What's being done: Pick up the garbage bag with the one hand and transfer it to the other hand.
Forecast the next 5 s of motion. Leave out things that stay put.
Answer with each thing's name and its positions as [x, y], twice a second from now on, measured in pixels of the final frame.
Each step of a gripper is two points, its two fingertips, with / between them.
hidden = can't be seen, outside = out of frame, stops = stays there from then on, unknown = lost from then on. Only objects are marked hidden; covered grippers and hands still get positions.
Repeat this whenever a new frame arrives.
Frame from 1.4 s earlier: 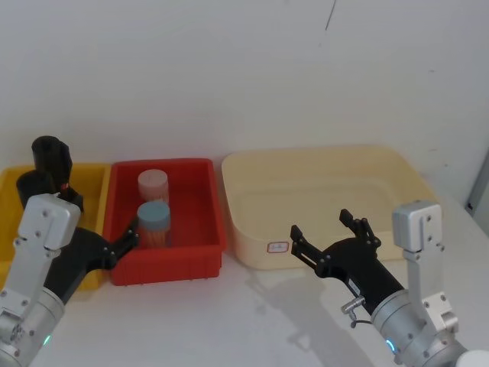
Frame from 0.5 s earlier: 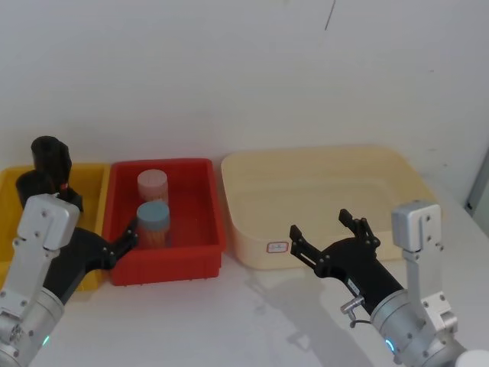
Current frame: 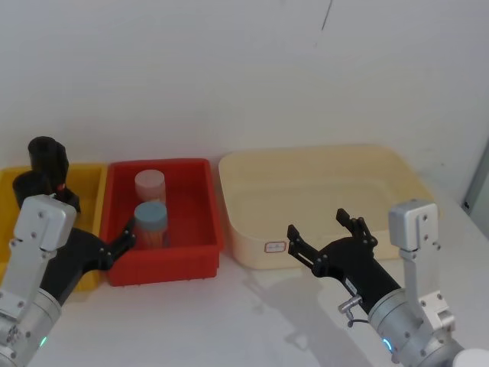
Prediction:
black garbage bag roll: [43, 216] [43, 216] [43, 216] [43, 216] [43, 216] [43, 216] [43, 216] [44, 216] [47, 217] [52, 211] [79, 158]
left gripper: [76, 200]/[132, 220] [51, 207]/[108, 229] [26, 214]/[85, 238] [2, 221]/[61, 246] [7, 215]/[65, 234] [13, 208]/[68, 222] [15, 207]/[69, 216] [21, 205]/[71, 213] [30, 202]/[66, 214] [37, 193]/[69, 204] [61, 141]/[94, 155]

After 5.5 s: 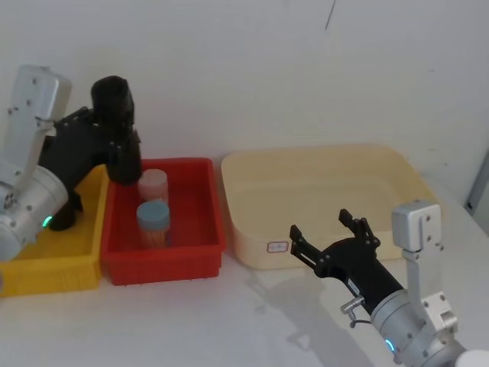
black garbage bag roll: [118, 130] [139, 131] [160, 131] [163, 132] [164, 132] [164, 132] [164, 132] [166, 133] [167, 133] [171, 134] [176, 134]
left gripper: [99, 112]/[131, 128] [118, 114]/[150, 129] [138, 115]/[168, 130] [141, 116]/[172, 131] [143, 116]/[173, 131] [143, 116]/[173, 131] [143, 116]/[173, 131] [144, 116]/[174, 130] [146, 116]/[176, 130] [146, 111]/[180, 132] [145, 105]/[185, 134]
right gripper: [294, 228]/[344, 213] [284, 226]/[333, 208] [274, 224]/[323, 204] [215, 221]/[260, 192] [174, 204]/[220, 176] [158, 192]/[204, 166] [149, 181]/[195, 155] [150, 175]/[191, 151] [153, 171]/[187, 150] [157, 170]/[189, 150] [162, 170]/[195, 150]

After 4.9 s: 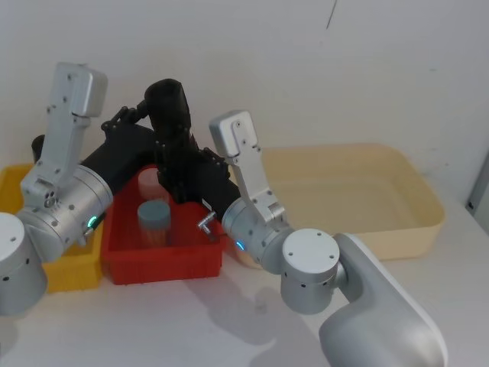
black garbage bag roll: [175, 135] [183, 129] [189, 120] [206, 116] [235, 121] [263, 130] [278, 166] [268, 191] [258, 193] stops
left gripper: [146, 106]/[184, 134] [142, 103]/[188, 133] [138, 104]/[188, 134] [121, 105]/[173, 127] [88, 107]/[144, 121] [55, 111]/[114, 122] [44, 118]/[103, 128] stops
right gripper: [160, 171]/[193, 151] [167, 165]/[201, 146] [174, 156]/[208, 138] [191, 144]/[224, 131] [220, 144]/[252, 134] [249, 152]/[280, 142] [258, 160]/[295, 147] [260, 164]/[302, 148] [247, 178]/[289, 159] [224, 200]/[264, 177] [202, 222]/[238, 194]

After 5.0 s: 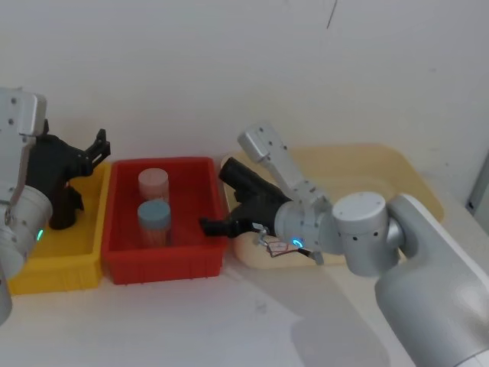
toothpick jar with blue lid: [154, 226] [154, 226] [154, 226] [154, 226] [154, 226] [153, 226] [153, 226] [153, 215] [156, 188] [212, 158] [265, 191]
right gripper: [202, 222]/[238, 194] [194, 211]/[229, 182] [185, 207]/[218, 175] [160, 222]/[196, 189] [140, 228]/[173, 193] [139, 229]/[170, 197] [139, 230]/[167, 201] [139, 216]/[167, 194] [143, 185]/[170, 168] [200, 154]/[229, 140] [244, 147]/[275, 133]

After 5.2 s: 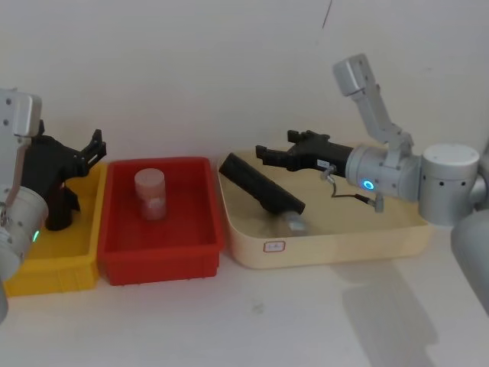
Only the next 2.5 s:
black garbage bag roll: [262, 186] [267, 199] stops
toothpick jar with blue lid: [285, 220] [303, 225] [304, 225] [304, 225] hidden hidden
left gripper: [40, 122]/[98, 132] [41, 122]/[99, 132] [45, 121]/[102, 132] [67, 122]/[122, 135] [98, 128]/[149, 143] [109, 131]/[158, 147]
right gripper: [258, 151]/[290, 135] [272, 137]/[308, 122] [261, 169]/[298, 153] [249, 181]/[292, 165] [240, 168]/[286, 153] [236, 163]/[283, 147]

